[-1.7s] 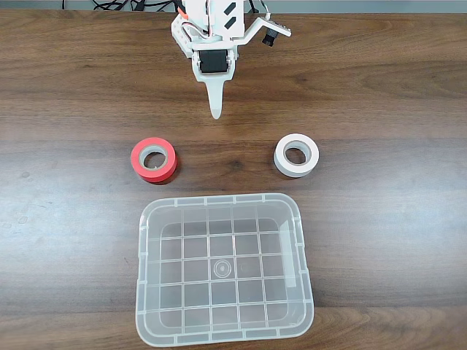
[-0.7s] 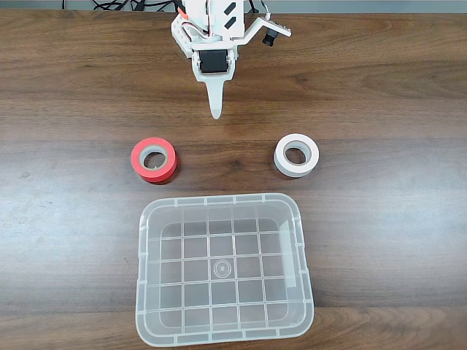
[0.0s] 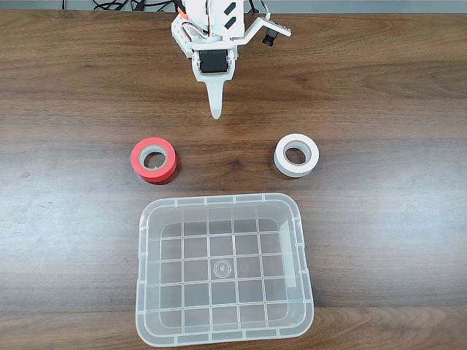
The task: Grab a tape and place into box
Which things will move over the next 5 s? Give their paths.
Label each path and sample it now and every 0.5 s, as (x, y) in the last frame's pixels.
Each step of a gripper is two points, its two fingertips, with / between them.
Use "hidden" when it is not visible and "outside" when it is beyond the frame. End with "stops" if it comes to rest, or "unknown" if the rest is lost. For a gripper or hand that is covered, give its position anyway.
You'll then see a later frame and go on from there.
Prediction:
red tape roll: (153, 160) (153, 160) (153, 160) (153, 160) (153, 160) (153, 160) (153, 160) (153, 160) (153, 159) (155, 147) (158, 121)
gripper: (216, 120)/(216, 120) (206, 124)/(206, 125) (175, 122)/(175, 122) (168, 110)/(168, 110) (131, 105)/(131, 105) (120, 121)/(120, 121) (139, 155)/(136, 171) (159, 160)/(158, 178) (156, 164)/(154, 182) (155, 164)/(154, 169) (155, 135)/(155, 140)

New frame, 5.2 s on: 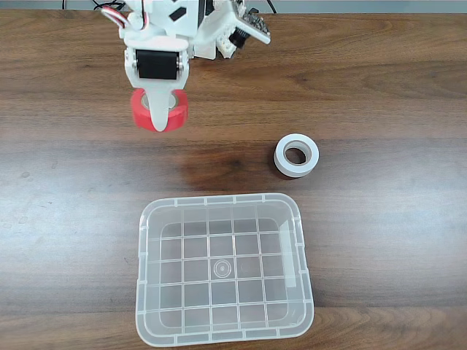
red tape roll: (159, 107) (181, 136) (213, 220) (226, 259) (230, 265) (236, 262) stops
gripper: (160, 123)/(160, 127) (182, 150)/(182, 153) (227, 255)/(228, 260) (229, 276)/(230, 281) (229, 279)/(233, 294) (224, 268)/(228, 282) (223, 259)/(230, 276) (247, 112)/(250, 115) (230, 78)/(230, 78) (216, 125)/(216, 125) (214, 120)/(214, 120)

